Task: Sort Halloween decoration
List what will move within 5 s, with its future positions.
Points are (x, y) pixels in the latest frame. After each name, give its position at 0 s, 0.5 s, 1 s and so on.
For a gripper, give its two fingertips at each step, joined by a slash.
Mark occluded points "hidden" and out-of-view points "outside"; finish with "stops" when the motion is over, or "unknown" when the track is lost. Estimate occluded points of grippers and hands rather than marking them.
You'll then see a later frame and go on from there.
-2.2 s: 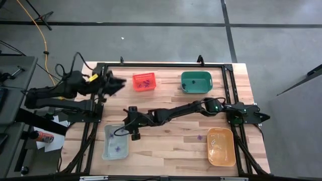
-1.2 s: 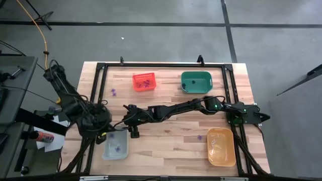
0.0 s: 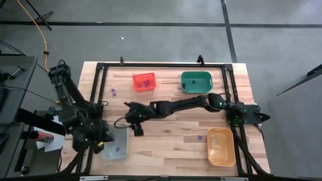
purple toy spider: (200, 137) (200, 137) (200, 137) hidden hidden hidden hidden hidden hidden (160, 86) (165, 84)
robot's left gripper: (113, 140)/(113, 140) (123, 117)/(123, 117) (139, 111)/(139, 111) (145, 98)/(145, 98) (146, 93)/(146, 93) (146, 93)/(146, 93) (146, 93)/(146, 93) (140, 83)/(140, 83) (135, 75)/(135, 75) (137, 78)/(137, 78) (142, 80)/(142, 80)
robot's right gripper: (126, 127)/(125, 120) (147, 113)/(147, 106) (176, 124)/(177, 117) (195, 139)/(194, 132) (198, 141)/(197, 135) (198, 140)/(199, 134) (202, 138)/(203, 132) (199, 130)/(199, 130) (160, 108)/(160, 107) (159, 87)/(159, 87) (168, 83)/(168, 83)

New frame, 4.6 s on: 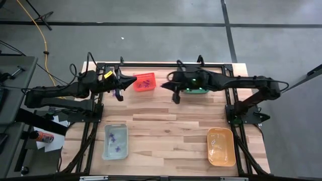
purple toy spider: (160, 86) (166, 83) (166, 83) (142, 115) (128, 126) (119, 133) stops
robot's left gripper: (137, 78)/(137, 78) (143, 81)/(143, 81) (144, 80)/(144, 80) (139, 70)/(139, 70) (138, 69)/(138, 69) (138, 69)/(138, 69) (138, 68)/(138, 68) (138, 68)/(138, 68) (140, 71)/(140, 71) (147, 88)/(147, 88) (148, 92)/(148, 92)
robot's right gripper: (162, 86)/(162, 86) (168, 83)/(168, 83) (167, 84)/(167, 84) (144, 113)/(144, 113) (123, 128)/(123, 128) (121, 133)/(121, 131) (126, 132)/(123, 126) (151, 114)/(149, 108) (172, 112)/(172, 107) (170, 94)/(170, 88) (167, 92)/(167, 90)

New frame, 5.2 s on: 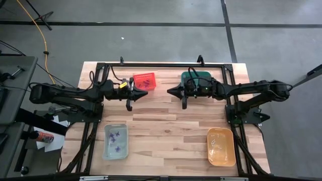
purple toy spider: hidden hidden hidden hidden hidden hidden hidden (144, 89) (146, 95) (145, 97) hidden
robot's left gripper: (148, 93)/(148, 93) (148, 92)/(148, 92) (127, 83)/(128, 84) (114, 92)/(119, 94) (112, 95)/(117, 97) (114, 100)/(114, 100) (127, 94)/(127, 94) (146, 91)/(146, 91) (148, 95)/(148, 95) (143, 102)/(143, 102) (112, 143)/(112, 143)

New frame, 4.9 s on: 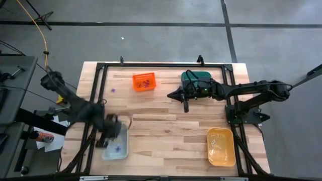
purple toy spider: (113, 90) (113, 90) (113, 90) (113, 90) hidden hidden hidden (113, 90) (113, 90) (114, 92) (119, 97)
robot's left gripper: (115, 136)/(115, 136) (115, 140)/(115, 140) (116, 142)/(115, 144) (119, 134)/(118, 141) (145, 82)/(146, 86) (153, 88)/(153, 88) (149, 82)/(149, 82) (113, 76)/(114, 77) (109, 87)/(115, 89) (113, 89)/(118, 90) (116, 96)/(118, 96)
robot's right gripper: (167, 96)/(167, 96) (168, 96)/(168, 96) (168, 97)/(168, 97) (167, 96)/(167, 96) (167, 91)/(167, 91) stops

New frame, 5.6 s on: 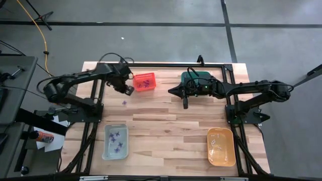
purple toy spider: (124, 103) (124, 103) (124, 103) hidden hidden (145, 84) (146, 84) hidden hidden hidden hidden
robot's left gripper: (125, 93)/(125, 93) (119, 94)/(120, 94) (120, 99)/(125, 101) (123, 102)/(126, 104) (129, 98)/(129, 98) (142, 82)/(142, 82) (145, 85)/(145, 85) (137, 114)/(137, 114) (114, 138)/(114, 138) (117, 139)/(117, 139) (117, 139)/(117, 139)
robot's right gripper: (168, 92)/(168, 91) (168, 92)/(168, 91) (168, 90)/(168, 90) (168, 90)/(168, 90) (168, 90)/(168, 90) (168, 85)/(168, 84) (168, 84)/(168, 84) (168, 85)/(168, 84) (168, 86)/(168, 86) stops

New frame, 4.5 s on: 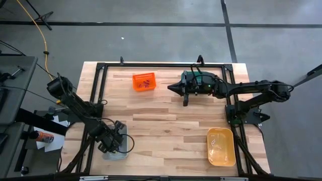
robot's left gripper: (117, 139)/(117, 139) (117, 139)/(117, 139) (117, 139)/(117, 139) (118, 138)/(115, 143) (128, 106)/(127, 114) (133, 72)/(133, 72) (139, 79)/(139, 79) (130, 84)/(130, 84) (131, 89)/(131, 89) stops
robot's right gripper: (168, 87)/(168, 87) (168, 88)/(168, 87) (168, 90)/(168, 90) (168, 89)/(168, 89) (170, 88)/(170, 87) (184, 80)/(184, 79) (184, 77)/(184, 76) (184, 77)/(184, 76) (193, 83)/(193, 83) (199, 91)/(199, 91) (201, 94)/(201, 94)

